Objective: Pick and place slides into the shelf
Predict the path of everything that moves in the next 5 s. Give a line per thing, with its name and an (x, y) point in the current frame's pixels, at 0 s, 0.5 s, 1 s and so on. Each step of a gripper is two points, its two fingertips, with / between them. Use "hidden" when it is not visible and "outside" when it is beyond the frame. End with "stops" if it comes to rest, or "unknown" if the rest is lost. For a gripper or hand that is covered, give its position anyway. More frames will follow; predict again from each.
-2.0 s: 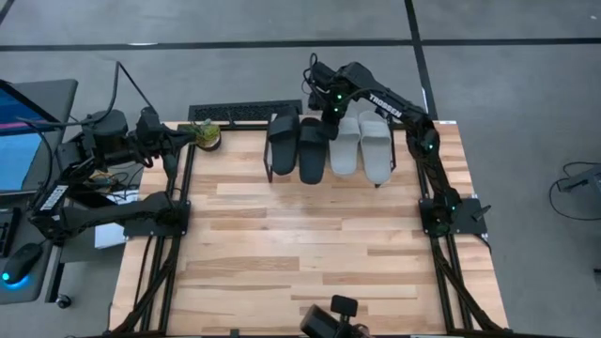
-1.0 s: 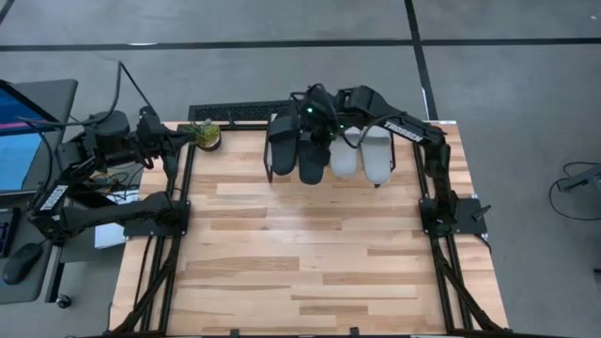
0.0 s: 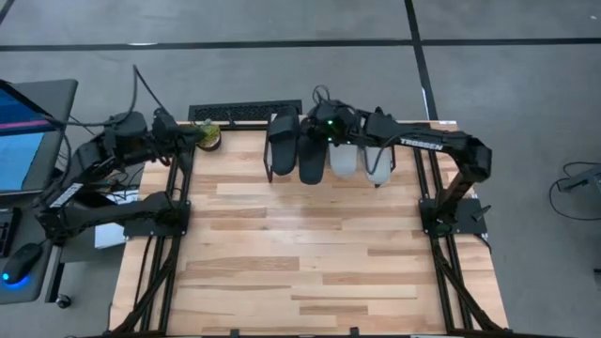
robot's left gripper: (206, 133)/(206, 133) (212, 138)/(212, 138) (212, 138)/(212, 138) (212, 139)/(212, 139) (213, 137)/(213, 137) (244, 121)/(244, 121) (280, 127)/(280, 127) (286, 129)/(286, 129) (287, 140)/(287, 140) (288, 140)/(288, 140) (281, 117)/(281, 117)
robot's right gripper: (301, 131)/(301, 131) (303, 128)/(303, 128) (299, 128)/(299, 128) (286, 137)/(286, 137) (292, 134)/(292, 134) (305, 102)/(305, 102) (360, 87)/(360, 87) (367, 101)/(367, 101) (366, 101)/(366, 101) (326, 144)/(326, 144) (331, 153)/(331, 153)

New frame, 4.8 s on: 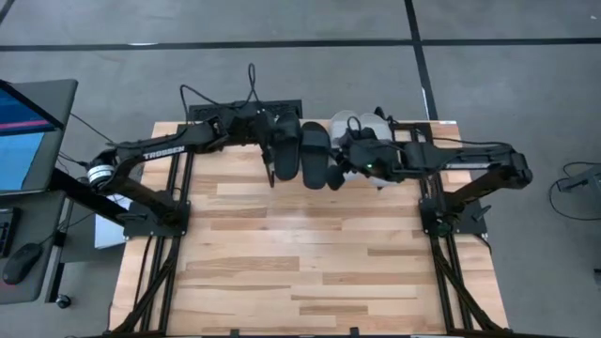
robot's left gripper: (287, 133)/(287, 133) (277, 133)/(277, 133) (289, 155)/(289, 155) (295, 158)/(295, 158) (299, 159)/(299, 159) (294, 150)/(294, 150) (286, 125)/(286, 125) (289, 139)/(289, 139) (283, 98)/(283, 98) (251, 91)/(251, 91) (234, 122)/(234, 122)
robot's right gripper: (327, 149)/(327, 149) (331, 159)/(331, 159) (329, 166)/(329, 166) (338, 165)/(338, 165) (337, 166)/(337, 166) (338, 165)/(338, 165) (339, 164)/(339, 164) (338, 164)/(338, 164) (340, 160)/(340, 160) (350, 152)/(350, 152) (367, 165)/(367, 165)

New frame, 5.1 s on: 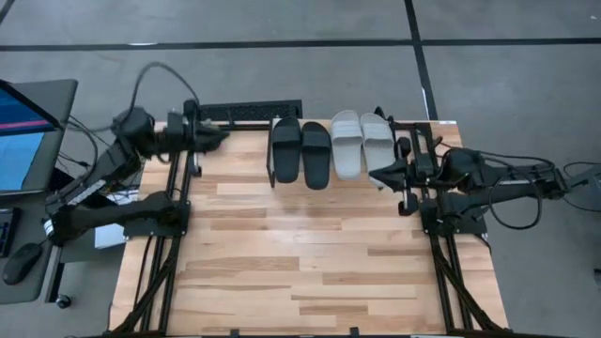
robot's left gripper: (230, 130)/(230, 130) (223, 160)/(223, 160) (233, 180)/(233, 180) (236, 192)/(236, 192) (230, 191)/(230, 191) (235, 194)/(235, 194) stops
robot's right gripper: (369, 172)/(369, 172) (374, 184)/(374, 184) (378, 191)/(378, 191) (381, 195)/(381, 195) (376, 199)/(376, 199) stops

